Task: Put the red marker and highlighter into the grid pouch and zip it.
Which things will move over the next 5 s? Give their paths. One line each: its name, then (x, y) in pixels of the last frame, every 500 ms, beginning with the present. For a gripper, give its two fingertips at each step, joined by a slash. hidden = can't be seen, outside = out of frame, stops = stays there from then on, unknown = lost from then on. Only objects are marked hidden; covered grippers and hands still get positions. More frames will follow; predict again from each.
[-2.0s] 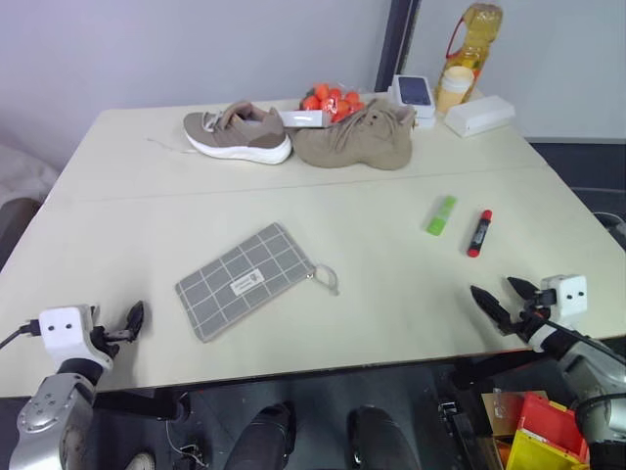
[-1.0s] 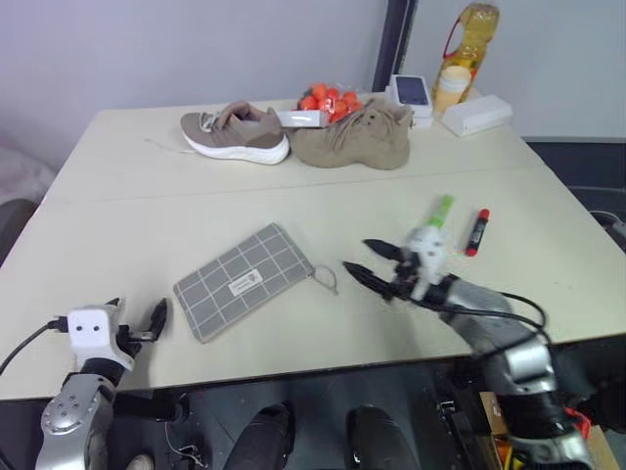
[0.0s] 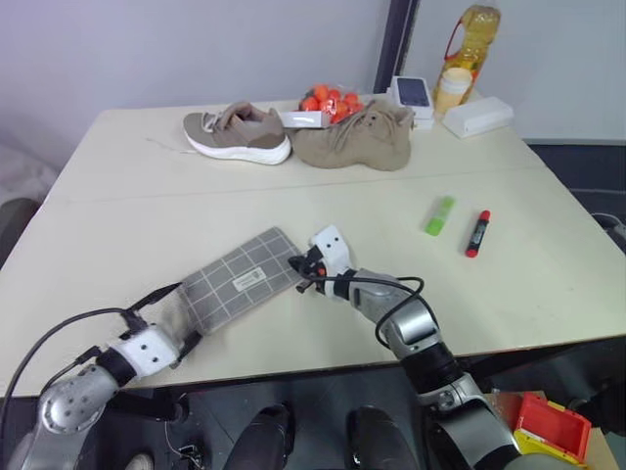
gray grid pouch: (245, 281) (248, 264) (252, 242) (267, 234) (279, 237) (286, 234) (308, 225) (305, 218) (287, 219) (285, 219) (282, 216)
green highlighter: (441, 215) (441, 215) (441, 215) (441, 215) (441, 215) (441, 215) (441, 215) (441, 215) hidden (437, 213) (396, 192)
left gripper: (182, 283)/(211, 325) (212, 268)/(227, 298) (232, 254)/(238, 263) (246, 247)/(252, 252) (255, 250)/(261, 256) (262, 245)/(268, 250) (280, 232)/(285, 237) (281, 233)/(286, 239) (268, 232)/(274, 237) stops
right gripper: (288, 260)/(291, 258) (299, 248)/(309, 241) (316, 233)/(334, 221) (321, 233)/(349, 214) (317, 231)/(339, 219) (316, 235)/(319, 231) (280, 252)/(283, 248) (279, 262)/(291, 237) (382, 216)/(399, 204) (411, 226)/(434, 221) (396, 207)/(408, 201)

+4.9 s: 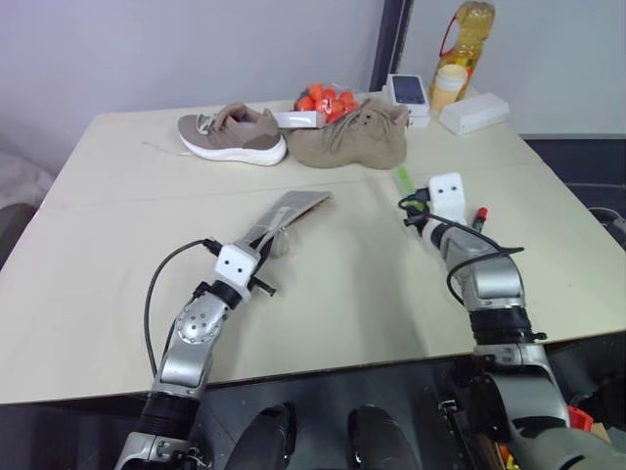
gray grid pouch: (283, 217) (277, 211) (282, 211) (296, 235) (304, 245) (308, 239) (314, 223) (314, 222) (313, 220) (312, 219) (315, 230)
green highlighter: (410, 189) (341, 203) (335, 212) (339, 245) (334, 252) (326, 239) (325, 220) (326, 219) (324, 217) (323, 215) hidden
red and black marker: (479, 233) (479, 233) (479, 233) (479, 233) (479, 233) (480, 233) (483, 235) (459, 234) (416, 231) (382, 227) (368, 238)
left gripper: (268, 233)/(274, 237) (260, 224)/(268, 228) (264, 226)/(271, 230) (282, 248)/(287, 254) (290, 256)/(294, 263) (291, 250)/(296, 257) (291, 234)/(296, 239) (291, 233)/(297, 238) (289, 230)/(295, 236) (288, 228)/(293, 234) (296, 239)/(301, 246)
right gripper: (408, 203)/(420, 199) (349, 223)/(361, 211) (345, 233)/(357, 219) (349, 258)/(356, 244) (345, 274)/(352, 244) (362, 263)/(375, 224) (448, 230)/(472, 210) (451, 239)/(469, 234) (419, 242)/(432, 232) (393, 242)/(402, 229) (380, 249)/(386, 238)

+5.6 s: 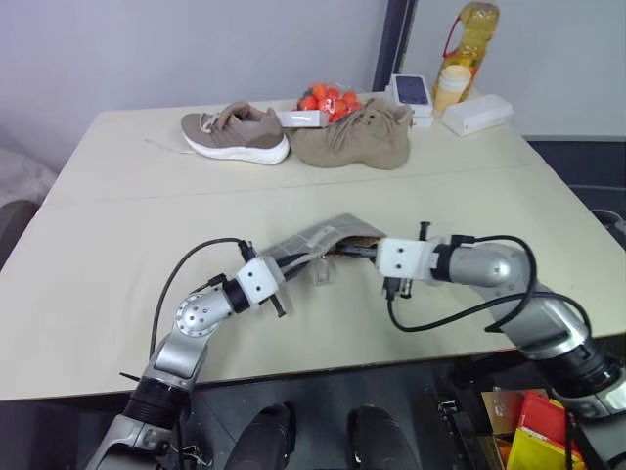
gray grid pouch: (319, 243) (323, 243) (326, 223) (324, 197) (322, 200) (333, 211) (335, 208) (337, 205) (332, 206) (320, 208) (318, 209)
green highlighter: hidden hidden (320, 221) (320, 195) (318, 197) (328, 210) (331, 205) (332, 200) (326, 203) (316, 206) (312, 205)
red and black marker: (350, 251) (344, 250) (344, 224) (344, 187) (342, 191) (350, 208) (354, 203) (358, 199) (351, 201) (339, 204) (337, 204)
left gripper: (306, 253)/(310, 260) (309, 253)/(313, 260) (298, 230)/(304, 235) (297, 206)/(307, 209) (295, 208)/(304, 211) (303, 219)/(313, 223) (305, 215)/(315, 219) (307, 211)/(317, 214) (301, 213)/(311, 217) (291, 216)/(299, 220) (289, 215)/(298, 220)
right gripper: (365, 258)/(366, 248) (351, 277)/(357, 226) (364, 234)/(387, 190) (332, 247)/(359, 216) (349, 205)/(361, 195) (361, 199)/(364, 195) (338, 216)/(350, 206) (311, 237)/(335, 219) (353, 211)/(357, 208) (371, 212)/(385, 200) (340, 237)/(363, 216)

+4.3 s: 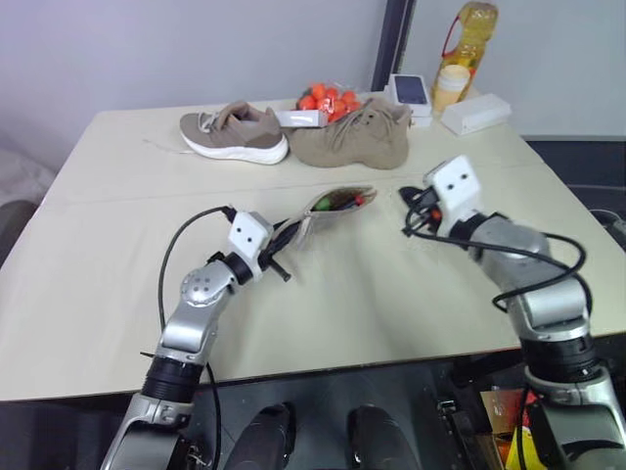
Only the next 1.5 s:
right gripper: (398, 191)/(402, 187) (332, 245)/(360, 219) (352, 226)/(369, 210) (372, 207)/(378, 202)

